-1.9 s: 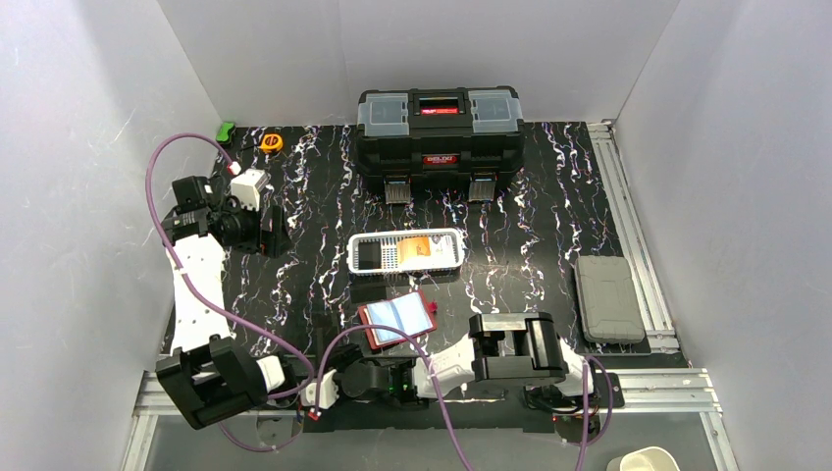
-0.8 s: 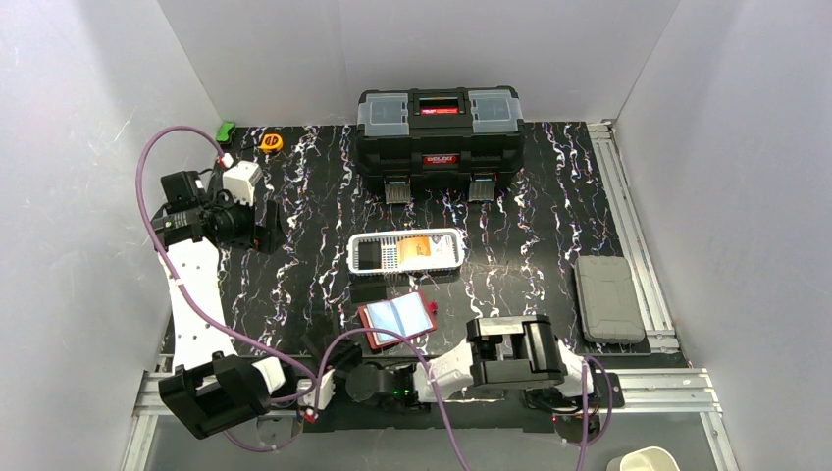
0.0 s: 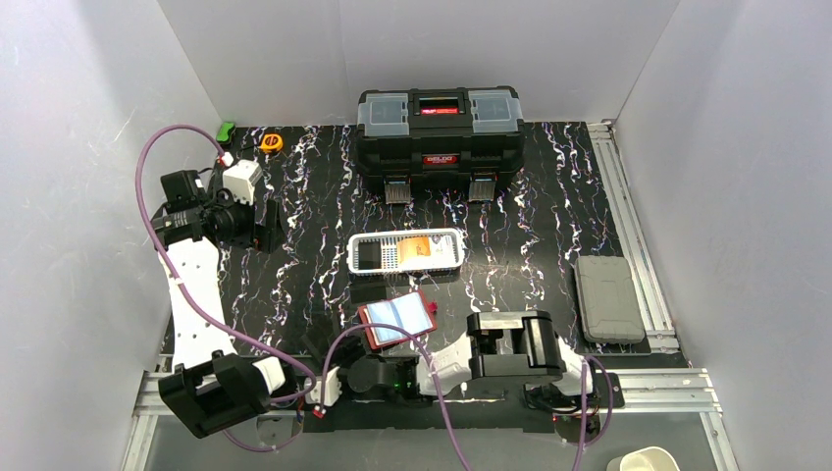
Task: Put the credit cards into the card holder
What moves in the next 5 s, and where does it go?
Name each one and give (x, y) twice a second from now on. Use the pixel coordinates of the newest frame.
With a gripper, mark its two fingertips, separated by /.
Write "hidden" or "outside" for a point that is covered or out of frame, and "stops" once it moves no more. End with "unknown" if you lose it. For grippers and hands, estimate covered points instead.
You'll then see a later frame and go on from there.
black credit card: (321, 337) (321, 337) (323, 333) (328, 320) (334, 307) (342, 294) (354, 282) (366, 269) (368, 262) (372, 253) (375, 249)
left gripper: (279, 248)/(268, 251) (280, 244)/(268, 248) (282, 240)/(268, 246) (286, 237)/(268, 247) (290, 233)/(269, 248) (304, 237)/(283, 253) (332, 250)/(318, 265) (360, 263)/(353, 276) (365, 261)/(359, 274) (372, 254)/(368, 262) (376, 253)/(373, 260)
right gripper: (308, 338)/(328, 328) (313, 341)/(325, 334) (318, 339)/(326, 334) (324, 326)/(331, 321) (329, 313)/(337, 308) (338, 300)/(346, 296) (352, 284)/(358, 285) (366, 269)/(371, 274) (369, 261)/(374, 268) (392, 244)/(391, 261) (396, 239)/(394, 257)

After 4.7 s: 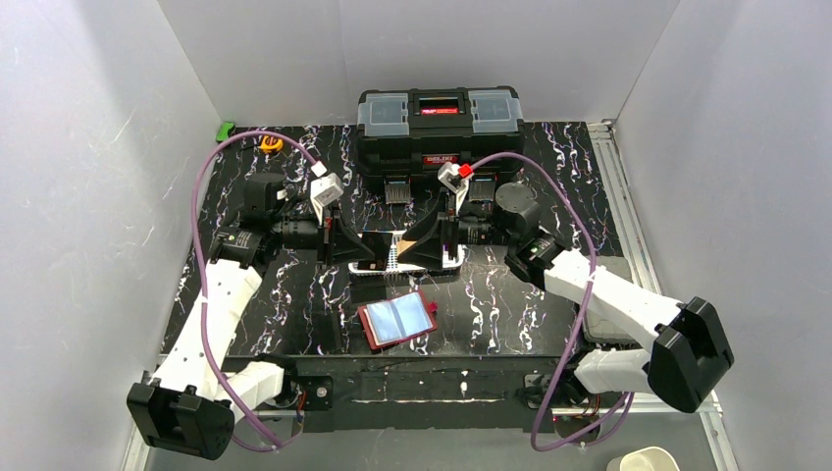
black credit card: (374, 250) (375, 249) (376, 249) (390, 276) (406, 309) (406, 310) (406, 311) (404, 313) (404, 315) stops
left gripper: (374, 251)/(372, 258) (377, 253)/(374, 261) (379, 256)/(376, 265) (374, 284)/(371, 292) (368, 317)/(364, 323) (372, 322)/(367, 329) (375, 326)/(368, 332) stops
right gripper: (402, 237)/(398, 259) (392, 241)/(391, 255) (382, 245)/(384, 252) (393, 270)/(397, 275) (408, 298)/(413, 302) (409, 300)/(414, 304) (409, 301)/(414, 304) (408, 301)/(413, 305) stops

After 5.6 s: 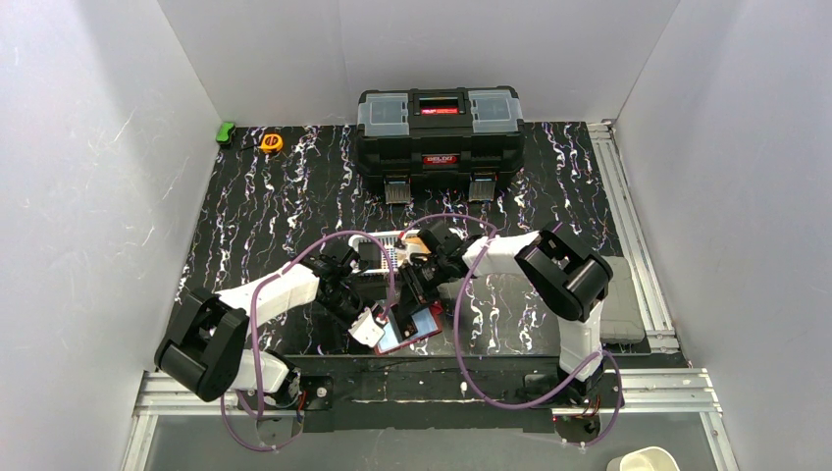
black credit card: (404, 321) (414, 321) (418, 320) (422, 317) (424, 316) (424, 316) (430, 313) (431, 311) (431, 310) (430, 308) (417, 310)
red card holder: (404, 325) (414, 324) (417, 323) (421, 321) (422, 320) (422, 320) (426, 317) (428, 314) (428, 312) (428, 310) (416, 311)
left gripper: (380, 327)/(373, 333) (385, 325)/(379, 332) (387, 324)/(381, 330) (387, 323)/(381, 329) (389, 323)/(382, 329) (389, 323)/(382, 329) (393, 320)/(386, 327) (395, 317)/(388, 325) stops
right gripper: (403, 308)/(410, 311) (407, 313)/(415, 311) (408, 316)/(419, 312) (408, 316)/(424, 310) (400, 319)/(425, 312) (399, 318)/(425, 312) (408, 311)/(431, 307) (408, 309)/(432, 306) (406, 308)/(430, 306) (404, 307)/(429, 306) (399, 303)/(419, 301)

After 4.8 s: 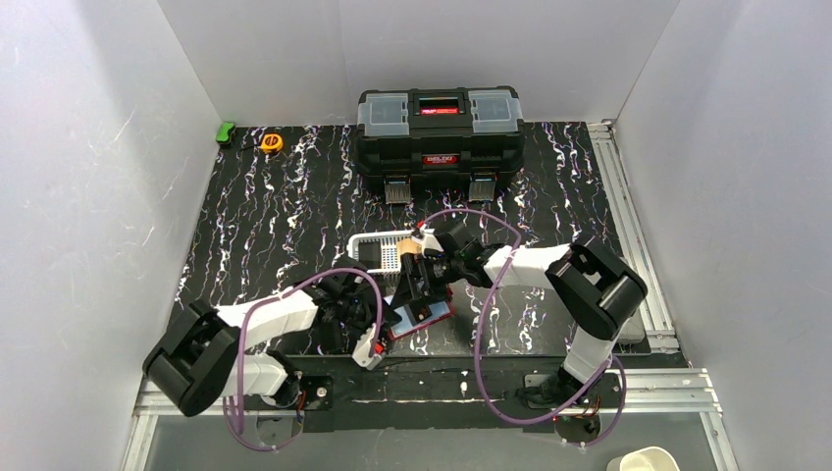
black credit card: (419, 310) (414, 310) (413, 308) (413, 310) (413, 310) (407, 310) (399, 310) stops
left gripper: (399, 314)/(394, 323) (392, 311)/(388, 320) (388, 311)/(384, 320) (386, 318)/(382, 326) (386, 321)/(381, 328) (383, 321)/(379, 329) (382, 321)/(378, 328) (383, 320)/(380, 328) (383, 320)/(380, 328) (380, 314)/(376, 323) (371, 288)/(367, 298)
right gripper: (398, 303)/(419, 301) (402, 302)/(419, 301) (415, 294)/(431, 299) (408, 303)/(425, 308) (400, 312)/(419, 315) (395, 315)/(415, 317) (390, 316)/(409, 317) (385, 317)/(403, 319) (383, 319)/(400, 320) (395, 296)/(415, 294) (421, 250)/(440, 247)

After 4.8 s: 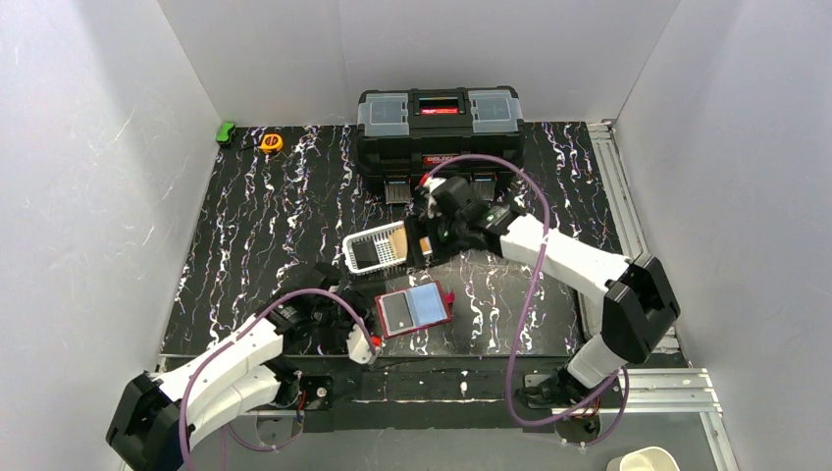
white plastic basket: (400, 243) (400, 243) (402, 245) (405, 250) (408, 264) (408, 265) (408, 265) (408, 265) (408, 265) (407, 269) (406, 273)
orange credit card: (408, 239) (408, 239) (410, 242) (414, 249) (416, 265) (415, 266) (414, 267) (413, 267) stops
left gripper: (374, 306)/(372, 316) (365, 259)/(360, 269) (360, 245)/(354, 254) (359, 258)/(354, 267) (357, 269)/(353, 277) (352, 261)/(343, 271) (347, 254)/(334, 265) (338, 255)/(322, 266) (330, 261)/(312, 272) (324, 254)/(304, 267) (315, 242)/(294, 258)
right gripper: (412, 261)/(434, 258) (434, 233)/(449, 231) (448, 230)/(459, 229) (454, 251)/(463, 250) (453, 275)/(464, 274) (424, 270)/(438, 268) (395, 265)/(411, 261) (382, 262)/(399, 258) (379, 260)/(397, 258) (377, 271)/(395, 268) (374, 285)/(392, 282)

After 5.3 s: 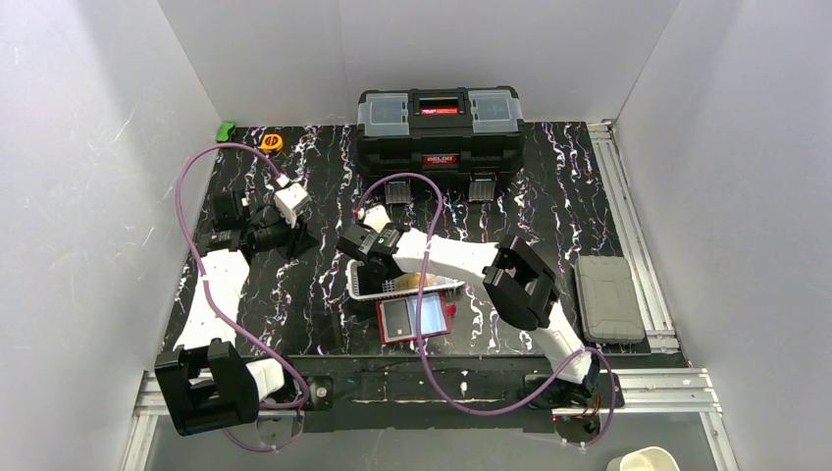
left gripper: (317, 242)/(295, 258) (318, 243)/(295, 260) (320, 246)/(295, 261) (322, 247)/(295, 263) (323, 248)/(295, 263) (326, 249)/(296, 264) (354, 249)/(327, 260) (382, 261)/(358, 268) (389, 273)/(371, 279) (398, 276)/(382, 283) (407, 275)/(391, 284)
right gripper: (370, 282)/(389, 280) (370, 282)/(389, 280) (368, 282)/(388, 280) (370, 282)/(388, 280) (388, 282)/(405, 279) (413, 273)/(430, 272) (425, 264)/(445, 265) (421, 262)/(441, 265) (422, 264)/(439, 269) (421, 265)/(436, 273) (419, 267)/(432, 276)

